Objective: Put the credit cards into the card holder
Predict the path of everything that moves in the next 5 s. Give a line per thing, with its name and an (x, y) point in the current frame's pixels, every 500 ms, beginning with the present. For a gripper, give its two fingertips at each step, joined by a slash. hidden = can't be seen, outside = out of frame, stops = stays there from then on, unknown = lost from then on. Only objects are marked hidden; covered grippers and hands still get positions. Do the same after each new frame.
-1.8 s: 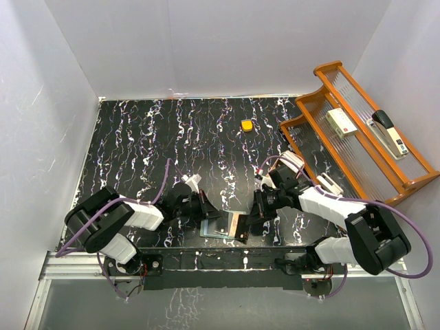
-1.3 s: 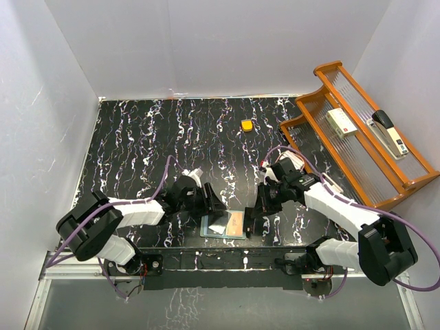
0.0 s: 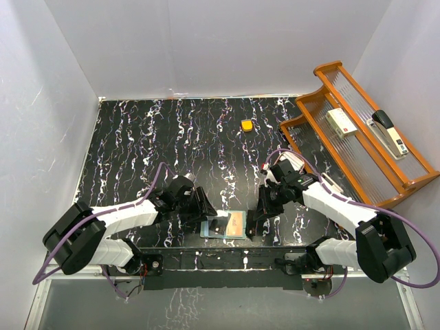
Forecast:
robot's left gripper: (207, 219)/(216, 214) (207, 220)/(217, 216) (206, 221)/(217, 217) (207, 222)/(218, 218) (208, 220)/(220, 216) (206, 218)/(218, 214) (208, 220)/(220, 216) stops

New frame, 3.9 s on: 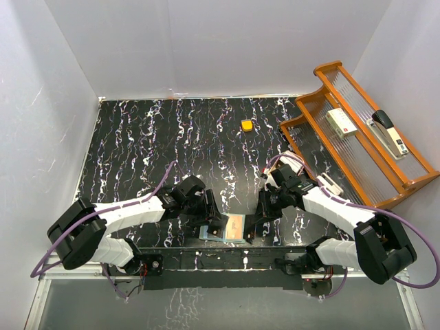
robot's left gripper: (209, 223)/(222, 219) (213, 225)/(225, 221) (209, 223)/(222, 219) (208, 224)/(221, 220) (209, 224)/(222, 220) (213, 227)/(225, 223) (217, 228)/(222, 226) (218, 228)/(219, 228) (219, 224)/(222, 223) stops

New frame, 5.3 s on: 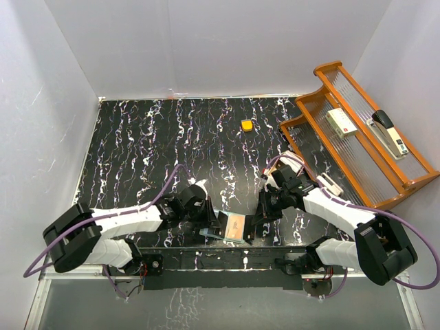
robot's left gripper: (219, 225)/(220, 225) (218, 222)/(218, 222) (219, 219)/(219, 218) (218, 221)/(219, 221) (219, 223)/(220, 222) (217, 222)/(218, 221) (219, 222)/(220, 221) (219, 223)/(220, 223) (220, 222)/(221, 221) (222, 221)/(222, 221) (218, 220)/(226, 217)
robot's right gripper: (252, 223)/(253, 223) (249, 208)/(250, 208) (248, 210)/(250, 210) (250, 221)/(251, 221) (250, 222)/(251, 223) (250, 222)/(251, 222) (250, 222)/(251, 222) (250, 222)/(251, 222) (250, 223)/(251, 223) (250, 223)/(251, 224) (252, 220)/(253, 220)

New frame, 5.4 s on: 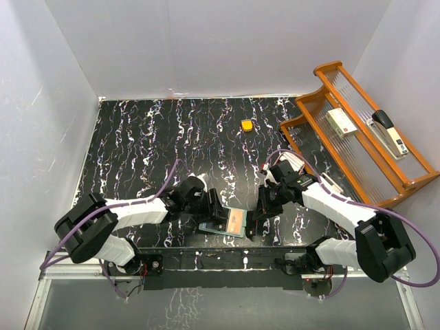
light teal card holder: (223, 221) (222, 220) (220, 220) (213, 218) (206, 216) (206, 216) (206, 216) (207, 216) (210, 215) (212, 215) (214, 216)
black credit card: (219, 219) (219, 218) (217, 217) (211, 215) (205, 213) (204, 213) (203, 213) (204, 213) (208, 213) stops
black credit card: (251, 225) (250, 224) (249, 223) (250, 223) (250, 223) (249, 222) (248, 221) (247, 221) (242, 221) stops
robot's left gripper: (217, 218)/(226, 216) (220, 217)/(230, 215) (215, 214)/(227, 212) (210, 212)/(224, 211) (202, 210)/(218, 209) (198, 208)/(215, 206) (196, 210)/(213, 208) (197, 211)/(213, 209) (203, 211)/(219, 208) (209, 211)/(225, 208) (218, 214)/(232, 209)
robot's right gripper: (253, 218)/(254, 219) (250, 216)/(251, 216) (251, 215)/(252, 215) (251, 215)/(252, 215) (251, 214)/(252, 214) (251, 214)/(252, 214) (250, 213)/(251, 213) (249, 213)/(250, 213) (242, 216)/(243, 216) (239, 214)/(241, 214) (239, 214)/(240, 214)

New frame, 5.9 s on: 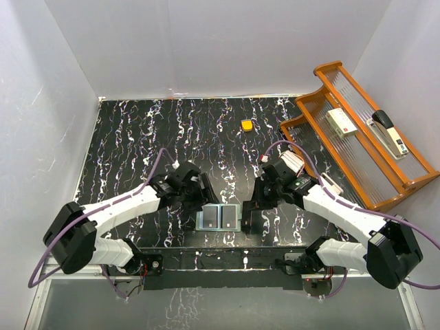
black credit card: (210, 217) (210, 217) (210, 217) (213, 217) (213, 217) (213, 217) (213, 217) (214, 217) (215, 217) (217, 218) (222, 217)
black credit card: (247, 215) (231, 210) (226, 210) (228, 211) (229, 213) stops
robot's left gripper: (202, 209)/(218, 202) (198, 208)/(214, 200) (200, 209)/(214, 202) (203, 210)/(216, 203) (202, 209)/(216, 201) (203, 211)/(217, 204) (208, 210)/(220, 202) (205, 212)/(219, 205) (208, 211)/(220, 204) (211, 213)/(223, 206) (218, 209)/(228, 203)
robot's right gripper: (248, 208)/(249, 208) (233, 203)/(234, 203) (228, 203)/(229, 203) (230, 204)/(231, 205) (231, 206)/(233, 207) stops

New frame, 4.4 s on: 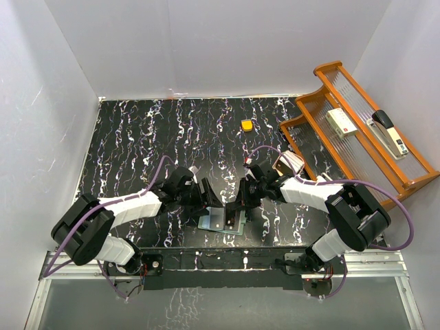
light teal card holder: (222, 219) (222, 219) (225, 219) (232, 219) (235, 218) (235, 217) (232, 219) (227, 221) stops
black credit card: (217, 218) (221, 217) (226, 217) (235, 216) (242, 214) (243, 213) (241, 215) (237, 218) stops
black credit card: (230, 216) (231, 216) (233, 215) (240, 210) (247, 200) (252, 194) (243, 203) (235, 212) (232, 218) (233, 221) (232, 222)
robot's left gripper: (210, 213)/(222, 206) (217, 209)/(228, 203) (223, 211)/(231, 206) (232, 212)/(240, 208) (236, 210)/(244, 206) (220, 212)/(229, 209) (208, 224)/(216, 220) (202, 218)/(209, 214) (200, 218)/(205, 216) (203, 220)/(205, 219) (203, 220)/(204, 219)
robot's right gripper: (232, 209)/(234, 209) (233, 209)/(234, 209) (235, 207)/(237, 207) (240, 204)/(241, 205) (250, 193)/(252, 193) (253, 189)/(255, 189) (242, 201)/(244, 200) (236, 213)/(237, 213) (233, 212)/(234, 212) (233, 217)/(234, 217) (231, 216)/(232, 216)

